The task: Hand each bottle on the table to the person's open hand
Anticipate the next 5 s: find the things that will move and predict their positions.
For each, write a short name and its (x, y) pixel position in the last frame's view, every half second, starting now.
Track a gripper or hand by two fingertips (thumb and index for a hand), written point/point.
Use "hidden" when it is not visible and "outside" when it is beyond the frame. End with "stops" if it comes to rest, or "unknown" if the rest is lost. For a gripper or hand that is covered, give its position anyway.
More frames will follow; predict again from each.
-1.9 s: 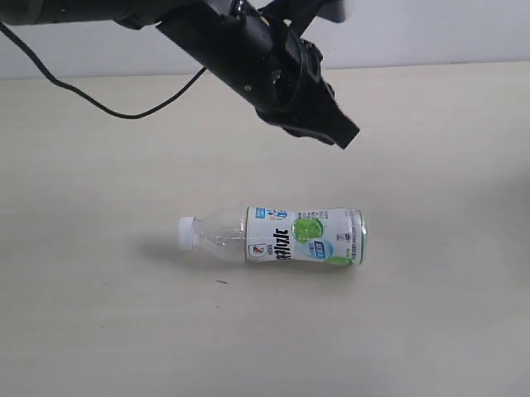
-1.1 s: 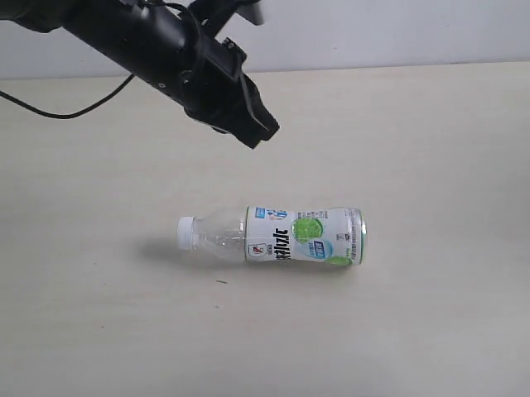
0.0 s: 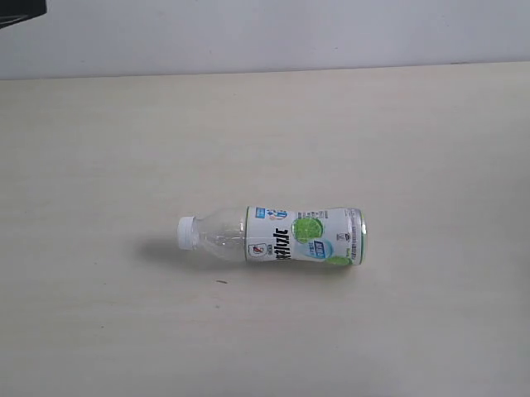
person's hand: outside outside outside outside outside (404, 98)/(365, 107) (406, 100)/(369, 109) (408, 103)/(373, 110) (409, 105)/(375, 112) (408, 110)/(373, 120) (407, 115)/(372, 128)
robot's left gripper: (48, 4)/(49, 4) outside outside stops
robot's right gripper: outside outside outside outside outside (336, 55)/(336, 55) (251, 267)/(251, 263) (232, 315)/(223, 245) (214, 344)/(207, 273) (192, 358)/(186, 286) (192, 353)/(189, 292)

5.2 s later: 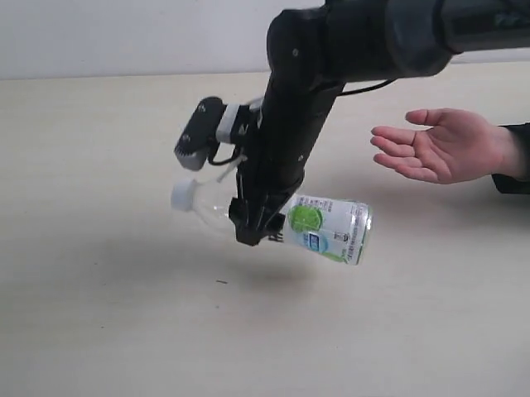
clear plastic bottle with lime label: (274, 218) (442, 103) (448, 114) (444, 131) (453, 134) (447, 132) (464, 149) hidden hidden hidden hidden
person's hand: (407, 117)/(372, 131) (406, 117)/(371, 133) (410, 118)/(378, 131) (415, 117)/(378, 129) (422, 116)/(381, 127) (429, 114)/(380, 125) (460, 128)/(407, 136) outside outside outside outside
robot's right gripper: (178, 331)/(187, 269) (293, 132)/(345, 102) (311, 130)/(364, 112) (314, 148)/(364, 130) (325, 146)/(377, 129) (316, 145)/(380, 124) (296, 130)/(360, 110) outside (398, 71)/(399, 71) (439, 198)/(439, 197) (460, 162)/(460, 162)

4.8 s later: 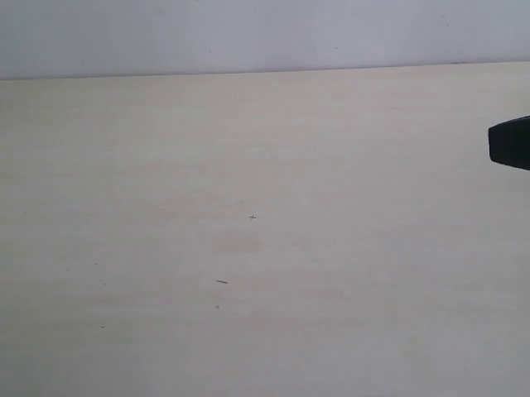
robot's right gripper: (440, 198)/(441, 197) outside outside outside outside outside outside outside outside outside outside

